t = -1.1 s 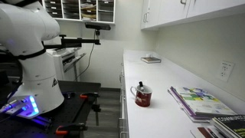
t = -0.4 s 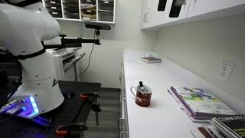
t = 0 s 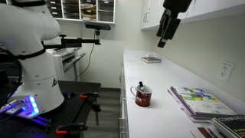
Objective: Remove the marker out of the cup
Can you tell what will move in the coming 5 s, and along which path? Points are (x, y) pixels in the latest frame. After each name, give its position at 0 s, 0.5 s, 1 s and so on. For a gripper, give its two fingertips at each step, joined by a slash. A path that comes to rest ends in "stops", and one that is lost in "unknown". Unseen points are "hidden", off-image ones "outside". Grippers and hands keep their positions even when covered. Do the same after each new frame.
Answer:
marker with black cap: (144, 92) (144, 92) (144, 92) (144, 92) (144, 92) (144, 92) (144, 92) (144, 92) (146, 90) (148, 85) (149, 80)
gripper: (161, 48)/(159, 37) (162, 63)/(161, 52) (150, 72)/(154, 63) (139, 79)/(145, 72) (140, 80)/(146, 72) (143, 88)/(149, 81) (145, 87)/(147, 86) (141, 91)/(145, 88) (144, 92)/(145, 90) (146, 85)/(148, 83) (147, 78)/(148, 76)

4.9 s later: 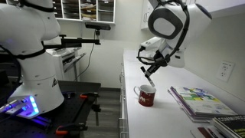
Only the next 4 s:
marker with black cap: (148, 77) (153, 88) (161, 108) hidden hidden hidden hidden hidden (175, 136)
gripper: (147, 77)/(148, 76) (151, 87)/(153, 86) (158, 105)/(161, 104) (170, 127)/(174, 127) outside outside outside (173, 136)/outside (172, 111)/(200, 116)

